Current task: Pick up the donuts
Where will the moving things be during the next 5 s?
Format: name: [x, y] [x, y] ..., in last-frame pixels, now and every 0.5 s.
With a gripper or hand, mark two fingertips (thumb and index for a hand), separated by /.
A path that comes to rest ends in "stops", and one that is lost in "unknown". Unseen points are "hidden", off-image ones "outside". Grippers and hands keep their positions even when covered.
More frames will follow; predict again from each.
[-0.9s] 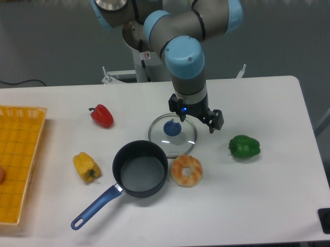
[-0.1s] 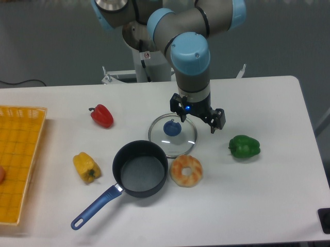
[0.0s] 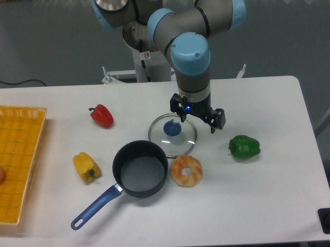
gripper: [212, 131]/[185, 120] [214, 129]/[186, 121] [233, 139]/[203, 135] [234, 151]/[205, 149] [230, 166]/[202, 164] [223, 170]/[196, 167] [215, 174]/[189, 170] [212, 174]/[186, 170] [210, 174]/[185, 169] stops

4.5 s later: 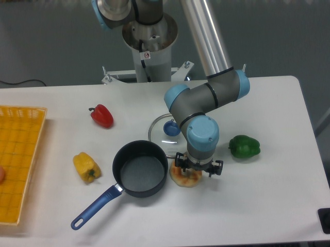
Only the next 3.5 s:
glazed donut: [186, 171] [186, 171] [186, 172] [186, 172] [189, 167] [192, 160] [195, 149] [198, 143]
dark saucepan with blue handle: [131, 177] [131, 177] [131, 177] [131, 177] [129, 176] [123, 172] [109, 160] [109, 152]
human hand: outside outside outside [91, 217]/[86, 202] [89, 215]/[83, 201] [83, 213]/[76, 200] [69, 210]/[59, 197] [73, 207]/[60, 194]
gripper: [209, 174]/[186, 169] [208, 174]/[187, 169] [203, 174]/[189, 171] [198, 173]/[194, 172] [201, 172]/[198, 171] [205, 161]/[202, 160] [208, 151]/[205, 150] [212, 146]/[209, 144]

